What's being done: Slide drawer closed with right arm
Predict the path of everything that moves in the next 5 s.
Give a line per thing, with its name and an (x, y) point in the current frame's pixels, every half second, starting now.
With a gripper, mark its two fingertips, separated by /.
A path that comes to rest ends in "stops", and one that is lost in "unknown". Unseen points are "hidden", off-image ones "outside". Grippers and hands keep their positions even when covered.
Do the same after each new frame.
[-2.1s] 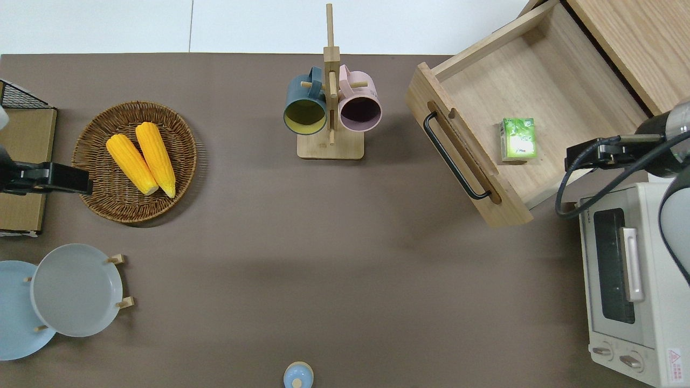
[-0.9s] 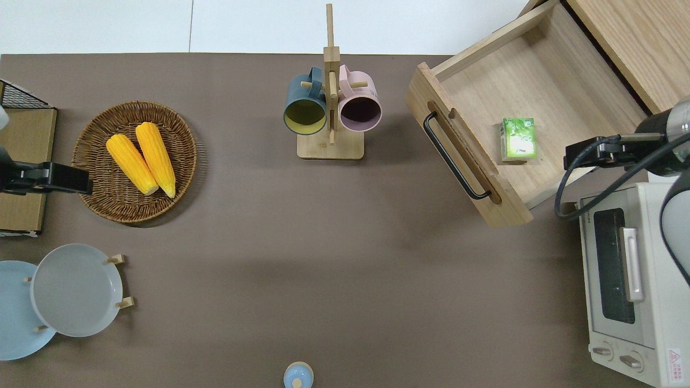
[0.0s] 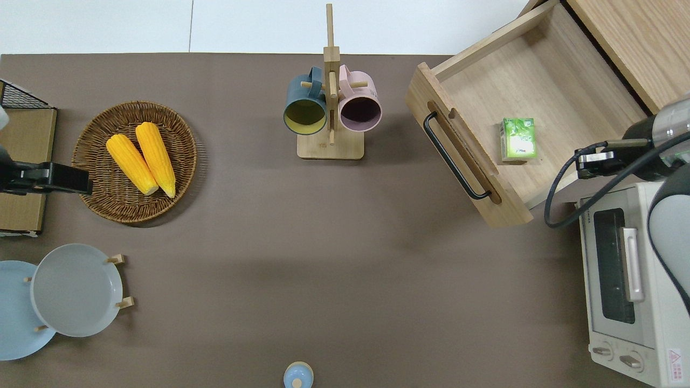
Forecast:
wooden drawer with black handle: (528, 116) (528, 116) (528, 116) (528, 116) (528, 116) (528, 116) (528, 116) (529, 116) (538, 110) (558, 98) (582, 83)
robot's right gripper: (582, 172)/(581, 172) (587, 176)/(586, 176) (559, 183)/(559, 183) (485, 189)/(484, 189) (434, 185)/(433, 184) (414, 179)/(414, 179) (408, 181)/(408, 181) (414, 168)/(414, 167) (428, 152)/(427, 152) (451, 142)/(451, 142) (478, 133)/(478, 133)

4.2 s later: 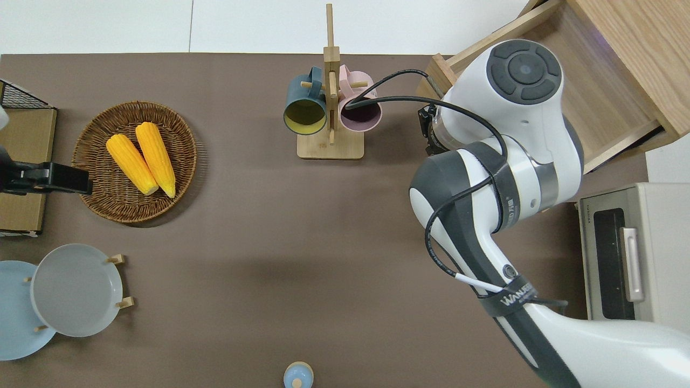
wooden drawer with black handle: (543, 107) (568, 92) (592, 77) (616, 62) (633, 51) (640, 47) stops
robot's right gripper: (435, 148)/(435, 147) (463, 139)/(463, 138) (486, 132)/(485, 132) (514, 127)/(513, 127) (537, 121)/(537, 120) (556, 119)/(556, 119) (557, 120)/(557, 119) (557, 121)/(557, 120) (538, 120)/(537, 119) (514, 140)/(513, 139) (567, 172)/(567, 172)

